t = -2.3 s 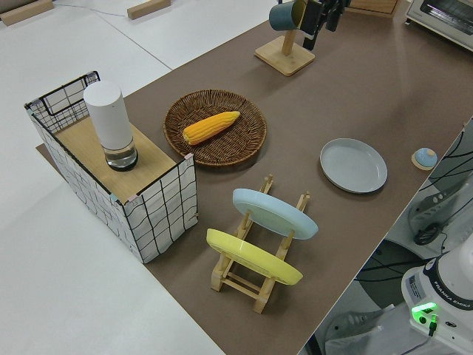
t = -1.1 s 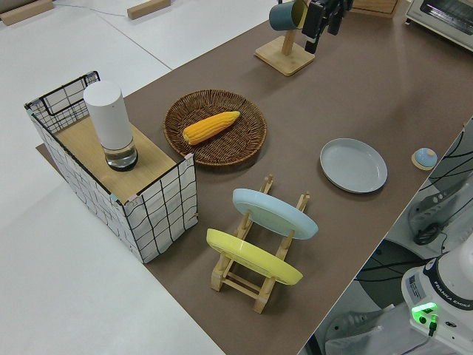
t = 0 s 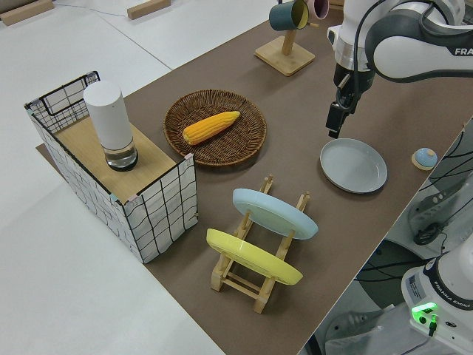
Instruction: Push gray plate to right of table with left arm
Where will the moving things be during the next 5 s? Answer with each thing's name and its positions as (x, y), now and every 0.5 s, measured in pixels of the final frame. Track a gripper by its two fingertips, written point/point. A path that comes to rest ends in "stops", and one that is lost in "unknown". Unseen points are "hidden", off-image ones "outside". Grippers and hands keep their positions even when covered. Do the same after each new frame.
gray plate: (353, 166) (353, 166) (353, 166) (353, 166) (353, 166) (353, 166) (354, 164) (356, 163) (361, 155) (371, 141) (383, 127)
black robot gripper: (333, 137)/(349, 112) (335, 161)/(350, 136) (335, 176)/(349, 151) (335, 188)/(348, 162) (336, 194)/(349, 169) (336, 201)/(349, 176) (339, 195)/(348, 178) (343, 189)/(348, 180) (352, 178)/(355, 174) (366, 164)/(369, 159) (381, 150)/(384, 145)

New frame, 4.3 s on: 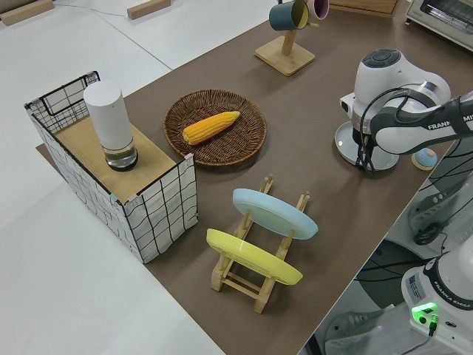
gray plate: (367, 146) (379, 132) (391, 118) (395, 108) (397, 98) (397, 90) (396, 84) stops
black robot gripper: (361, 169)/(364, 164) (376, 154)/(379, 150) (391, 140)/(394, 136) (397, 130)/(400, 125) (400, 120)/(403, 116) (401, 112)/(404, 107) (402, 105)/(405, 99) (404, 106)/(409, 94) (405, 106)/(413, 89) (373, 93)/(385, 72) (336, 77)/(352, 54)

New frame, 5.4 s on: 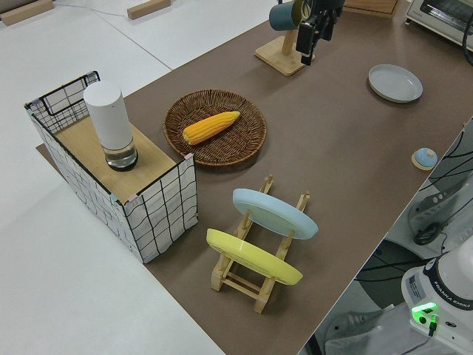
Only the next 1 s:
black robot gripper: (306, 64)/(326, 40) (301, 56)/(322, 34) (296, 48)/(318, 27)

